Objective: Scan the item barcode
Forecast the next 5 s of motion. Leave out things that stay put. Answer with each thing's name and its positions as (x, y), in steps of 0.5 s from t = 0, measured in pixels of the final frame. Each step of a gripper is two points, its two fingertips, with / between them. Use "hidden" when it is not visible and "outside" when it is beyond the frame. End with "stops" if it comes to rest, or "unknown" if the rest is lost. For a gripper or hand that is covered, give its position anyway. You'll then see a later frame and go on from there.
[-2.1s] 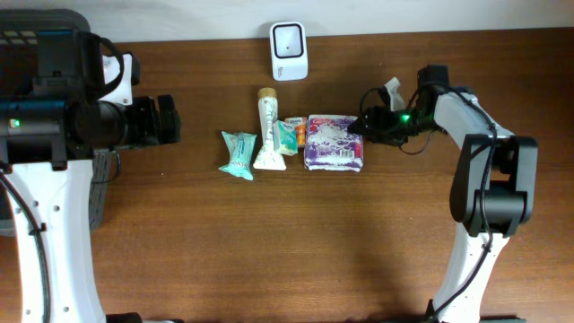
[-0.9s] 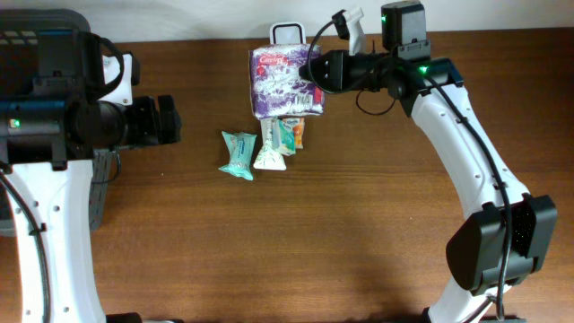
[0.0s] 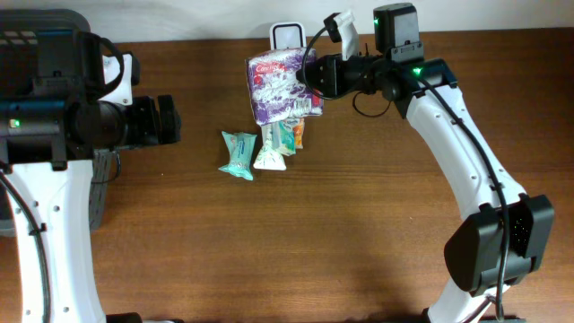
purple and red pad pack: (284, 85) (390, 134) (354, 130) (334, 84) (314, 46) (303, 30) (440, 61) (548, 112) (548, 122) stops
small green tissue pack: (284, 137) (284, 137) (284, 137) (284, 137) (284, 137) (284, 137) (284, 137) (284, 137) (285, 138) (287, 140) (329, 137)
robot's right gripper: (299, 75)/(299, 75) (418, 127)/(420, 127) (351, 110)/(395, 105) (365, 149)/(370, 151) (316, 52)/(317, 53) (303, 46)/(304, 47) (491, 79)/(491, 80) (544, 98)/(558, 133) (379, 86)/(401, 92) (274, 134)/(292, 129) (331, 122)/(331, 122)

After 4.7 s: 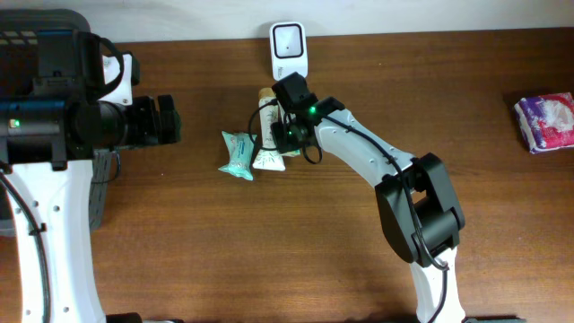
small green tissue pack: (288, 141) (350, 135) (361, 151) (341, 135) (323, 81) (298, 74) (294, 91) (294, 91) (295, 92) (300, 56) hidden
robot's right gripper: (278, 142)/(292, 138) (351, 134)/(351, 134) (369, 141)/(387, 147) (364, 155)/(365, 156) (336, 86)/(336, 86) (312, 58)/(312, 58) (305, 51)/(317, 46) (300, 77)/(315, 77) (294, 92)/(306, 91) (307, 56)/(307, 56) (298, 38)/(298, 38)

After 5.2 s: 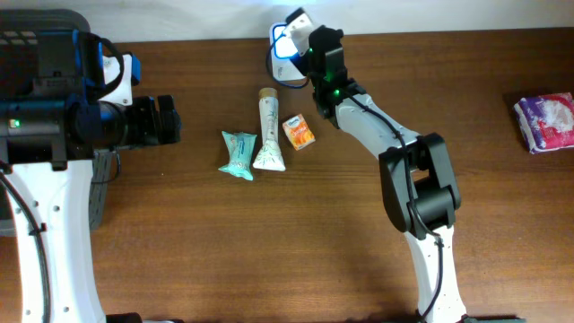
small green tissue pack: hidden (527, 126) (491, 133) stops
small orange tissue pack: (299, 132) (299, 132) (299, 132) (299, 132) (297, 134) (322, 102) (294, 107) hidden hidden (514, 126) (513, 126)
robot's right gripper: (305, 29)/(305, 29) (535, 117)/(535, 117) (444, 92)/(466, 100) (304, 132)/(320, 129) (299, 129)/(299, 129) (329, 92)/(329, 92) (307, 100)/(307, 100) (299, 29)/(299, 29) (371, 29)/(371, 29) (507, 100)/(532, 107) (290, 114)/(315, 112)

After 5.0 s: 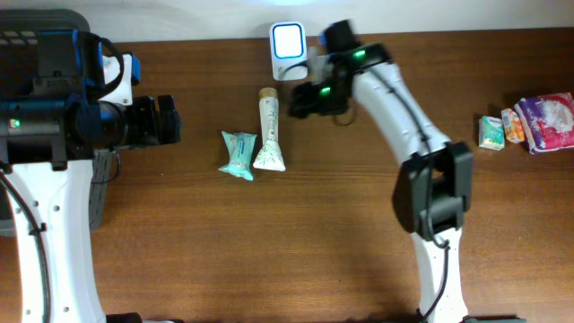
white tube with gold cap: (269, 131) (269, 131) (312, 135) (356, 138) (373, 145) (360, 148) (353, 151) (351, 155) (329, 151) (291, 153) (278, 163)
robot's right gripper: (290, 114)/(315, 112) (258, 130)/(274, 125) (359, 140)/(369, 138) (350, 142)/(370, 135) (370, 137)/(395, 131) (354, 139)/(360, 139) (344, 156)/(358, 156) (343, 170)/(358, 169) (324, 169)/(324, 169) (298, 165)/(311, 165) (285, 169)/(298, 165)

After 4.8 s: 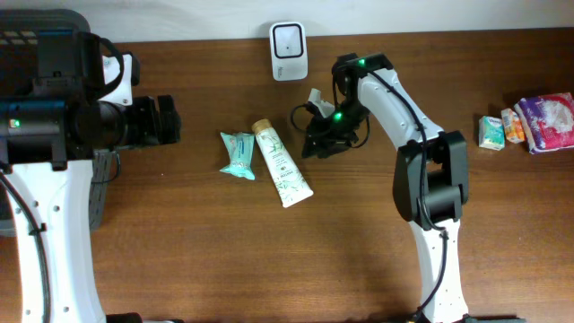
white tube with gold cap: (282, 164) (273, 161) (273, 161) (273, 161) (308, 157) (318, 156) (311, 158) (342, 156) (350, 155) (358, 155) (361, 156)
robot's right gripper: (303, 157)/(316, 157) (276, 168)/(290, 161) (311, 150)/(322, 147) (258, 150)/(280, 147) (301, 150)/(321, 143) (305, 150)/(322, 142) (297, 149)/(302, 150) (350, 144)/(359, 148) (344, 143)/(381, 142) (342, 151)/(348, 152) (368, 149)/(368, 149)

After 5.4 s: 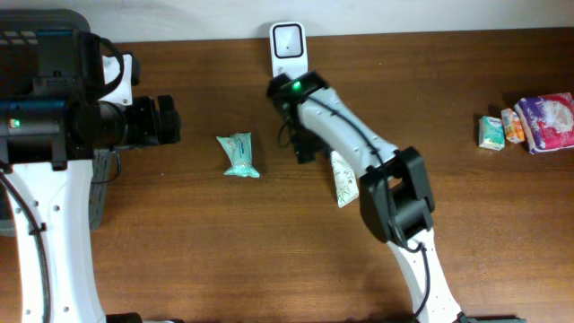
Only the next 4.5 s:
white tube with gold cap: (340, 165) (341, 165) (344, 159) (328, 158) (321, 158) (313, 156) (293, 131) (278, 112) (285, 119) (305, 131)
robot's right gripper: (317, 158)/(353, 144) (327, 163)/(338, 164) (342, 152)/(348, 150) (321, 138)/(349, 133) (323, 163)/(329, 164) (305, 146)/(319, 153) (300, 133)/(300, 133) (278, 106)/(278, 106) (280, 110)/(280, 110) (328, 130)/(328, 130)

